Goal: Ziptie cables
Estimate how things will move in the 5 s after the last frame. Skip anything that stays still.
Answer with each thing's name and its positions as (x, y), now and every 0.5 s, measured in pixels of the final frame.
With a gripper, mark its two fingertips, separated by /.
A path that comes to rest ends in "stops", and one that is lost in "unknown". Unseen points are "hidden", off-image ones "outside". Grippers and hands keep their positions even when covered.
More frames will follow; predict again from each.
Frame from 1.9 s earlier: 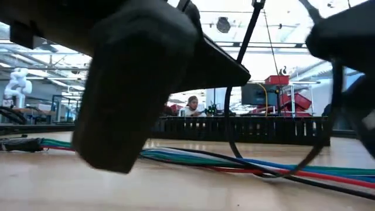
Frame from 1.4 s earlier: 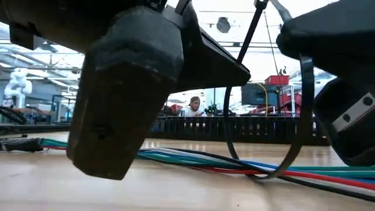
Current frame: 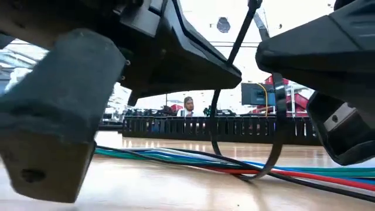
black zip tie: (255, 103) (260, 103) (260, 103) (257, 101) (249, 98) (240, 96) (233, 92) (228, 87) (223, 82) (220, 86) (217, 90)
multicolored cable bundle: (199, 159) (199, 158) (199, 158) (199, 158) (199, 158) (199, 157) (199, 154) (199, 147) (199, 139) (199, 137) (198, 135)
left gripper: (238, 80)/(240, 74) (236, 81)/(237, 76) (236, 81)/(237, 76) (236, 82)/(237, 76) (234, 82)/(236, 77) (233, 82)/(235, 77) (230, 81)/(232, 75) (223, 77)/(225, 71) (216, 73)/(219, 66) (216, 75)/(219, 68) (216, 77)/(219, 70)
right gripper: (258, 53)/(259, 62) (266, 50)/(268, 60) (267, 51)/(268, 61) (262, 51)/(263, 60) (253, 45)/(254, 54) (244, 40)/(245, 49) (238, 35)/(239, 44) (237, 31)/(238, 41) (237, 27)/(237, 38) (233, 34)/(234, 43) (229, 41)/(230, 49)

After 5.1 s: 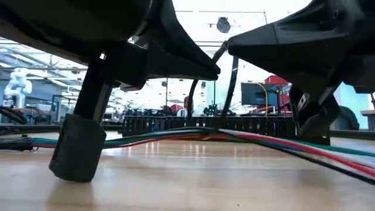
black zip tie: (217, 91) (224, 87) (223, 88) (230, 92) (235, 96) (238, 98) (236, 89) (242, 98) (244, 101) (238, 101) (236, 100)
multicolored cable bundle: (198, 134) (198, 141) (198, 141) (198, 149) (199, 152) (199, 153) (199, 148) (198, 155) (198, 159) (197, 158) (197, 153)
left gripper: (216, 77)/(219, 70) (223, 81)/(224, 75) (219, 83)/(221, 77) (232, 86)/(234, 80) (235, 91)/(236, 86) (235, 96)/(236, 90) (236, 90)/(236, 84) (243, 100)/(244, 91) (245, 104)/(246, 91) (240, 101)/(240, 86) (236, 99)/(236, 87)
right gripper: (228, 43)/(229, 50) (230, 58)/(231, 66) (234, 55)/(234, 62) (236, 57)/(236, 66) (240, 48)/(241, 57) (245, 38)/(245, 47) (241, 41)/(241, 50) (238, 35)/(238, 44) (236, 33)/(236, 41) (234, 42)/(234, 50) (235, 50)/(236, 58)

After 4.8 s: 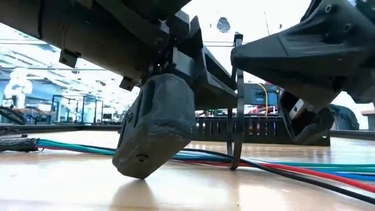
black zip tie: (237, 103) (236, 96) (237, 94) (243, 94) (247, 96) (247, 99) (246, 99) (251, 77) (259, 102) (270, 117) (270, 117)
multicolored cable bundle: (197, 156) (198, 147) (199, 143) (202, 146) (203, 149) (203, 150) (203, 151) (205, 136) (203, 153) stops
left gripper: (237, 101)/(237, 87) (233, 95)/(234, 88) (227, 92)/(229, 87) (232, 104)/(229, 93) (233, 109)/(231, 99) (231, 106)/(234, 102) (233, 101)/(235, 97) (225, 98)/(228, 93) (221, 94)/(223, 88) (223, 54)/(227, 49) (203, 101)/(207, 95)
right gripper: (232, 54)/(233, 62) (240, 45)/(241, 53) (246, 41)/(246, 50) (249, 46)/(250, 54) (249, 50)/(249, 58) (246, 53)/(247, 60) (245, 56)/(245, 63) (249, 28)/(250, 35) (255, 58)/(257, 65) (257, 81)/(258, 88) (258, 79)/(259, 86)

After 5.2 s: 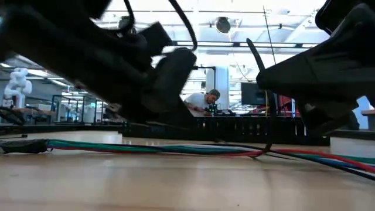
black zip tie: (271, 116) (284, 110) (285, 108) (286, 105) (285, 101) (279, 96) (279, 96) (279, 114) (277, 144) (275, 168) (281, 172)
left gripper: (191, 129)/(195, 122) (213, 139)/(230, 128) (219, 141)/(233, 131) (222, 142)/(234, 135) (219, 142)/(234, 138) (230, 143)/(245, 134) (237, 145)/(250, 135) (234, 146)/(246, 139) (229, 147)/(242, 141) (223, 147)/(237, 143) (211, 146)/(225, 143)
right gripper: (258, 77)/(259, 84) (268, 73)/(270, 80) (269, 70)/(271, 77) (269, 64)/(271, 72) (267, 54)/(269, 62) (260, 42)/(262, 50) (273, 23)/(266, 43) (278, 27)/(271, 48) (270, 48)/(269, 59) (261, 73)/(266, 74) (249, 109)/(256, 110)

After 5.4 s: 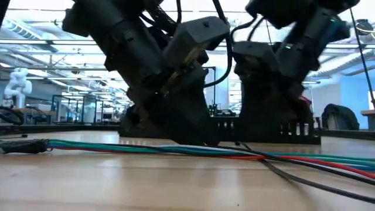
black zip tie: (285, 175) (259, 178) (233, 180) (226, 180) (222, 179) (231, 180) (267, 179) (270, 179) (278, 175) (286, 171) (280, 162)
multicolored cable bundle: (202, 151) (192, 153) (187, 154) (187, 153) (188, 151) (189, 151) (189, 151) (189, 151) (191, 151) stops
left gripper: (202, 146)/(216, 144) (176, 150)/(184, 147) (163, 151)/(169, 148) (146, 148)/(152, 146) (122, 145)/(127, 143) (142, 139)/(146, 137) (166, 134)/(171, 130) (145, 146)/(151, 144) (146, 145)/(153, 143) (148, 145)/(154, 143) (150, 109)/(154, 105)
right gripper: (239, 138)/(248, 139) (236, 141)/(248, 142) (240, 144)/(252, 144) (243, 145)/(253, 144) (245, 145)/(251, 144) (238, 145)/(244, 145) (224, 146)/(231, 145) (219, 144)/(231, 145) (214, 142)/(226, 144) (208, 141)/(222, 144) (213, 126)/(222, 129)

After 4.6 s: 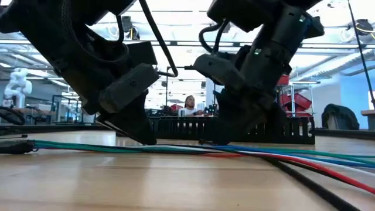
black zip tie: (287, 170) (278, 160) (264, 133) (259, 124) (270, 136) (287, 159) (286, 158) (287, 158) (288, 156) (288, 151) (277, 140)
left gripper: (149, 145)/(155, 142) (149, 97)/(153, 93) (149, 83)/(152, 78) (174, 55)/(178, 46) (180, 40)/(188, 28) (166, 66)/(177, 55) (173, 111)/(183, 102) (183, 136)/(196, 128) (194, 143)/(209, 134) (197, 134)/(211, 123) (190, 86)/(193, 75)
right gripper: (207, 141)/(221, 144) (215, 121)/(222, 124) (193, 73)/(195, 77) (182, 48)/(186, 54) (182, 35)/(186, 42) (198, 56)/(203, 62) (229, 118)/(238, 121) (239, 142)/(247, 143) (238, 145)/(245, 145) (233, 137)/(239, 138) (212, 99)/(217, 102)

